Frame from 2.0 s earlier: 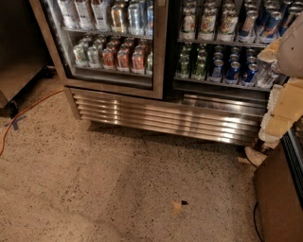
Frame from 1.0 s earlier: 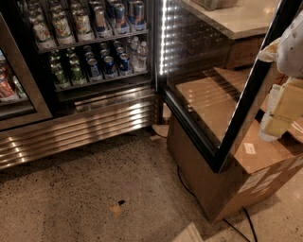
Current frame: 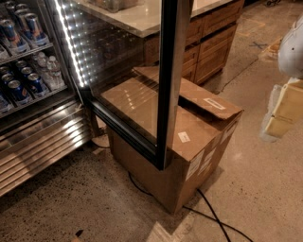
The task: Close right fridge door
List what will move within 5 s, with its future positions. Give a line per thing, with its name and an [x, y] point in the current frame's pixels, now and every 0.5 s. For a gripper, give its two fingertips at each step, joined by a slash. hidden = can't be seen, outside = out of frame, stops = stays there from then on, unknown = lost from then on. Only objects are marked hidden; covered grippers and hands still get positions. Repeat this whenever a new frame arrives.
steel-framed glass fridge door: [133, 69] [130, 74] [129, 78] [129, 78] [129, 78] [129, 78] [129, 78] [129, 78] [129, 78] [138, 79] [163, 83]
robot gripper with yellow fingers: [259, 57]/[267, 138] [259, 57]/[266, 138] [258, 57]/[265, 138] [247, 67]/[254, 143] [242, 71]/[251, 144] [240, 72]/[253, 143] [239, 73]/[255, 142] [236, 54]/[247, 114] [230, 27]/[230, 78] [227, 29]/[227, 79] [219, 37]/[216, 85]

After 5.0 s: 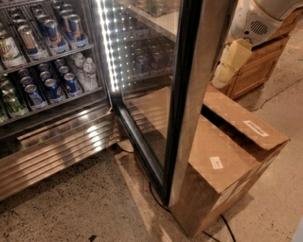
steel-framed glass fridge door: [163, 83] [187, 86] [186, 78] [206, 69] [206, 69] [210, 74] [215, 79] [222, 78] [224, 80] [226, 83] [226, 87]
robot gripper with yellow fingers: [219, 37]/[216, 85] outside [221, 39]/[219, 85] [221, 41]/[218, 85] [219, 45]/[215, 84] [217, 56]/[216, 76] [221, 64]/[222, 72] [215, 62]/[217, 70] stops

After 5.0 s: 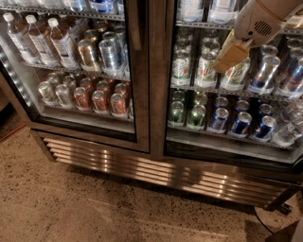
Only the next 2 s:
steel-framed glass fridge door: [226, 87] [227, 88] [226, 80] [226, 78] [225, 77]

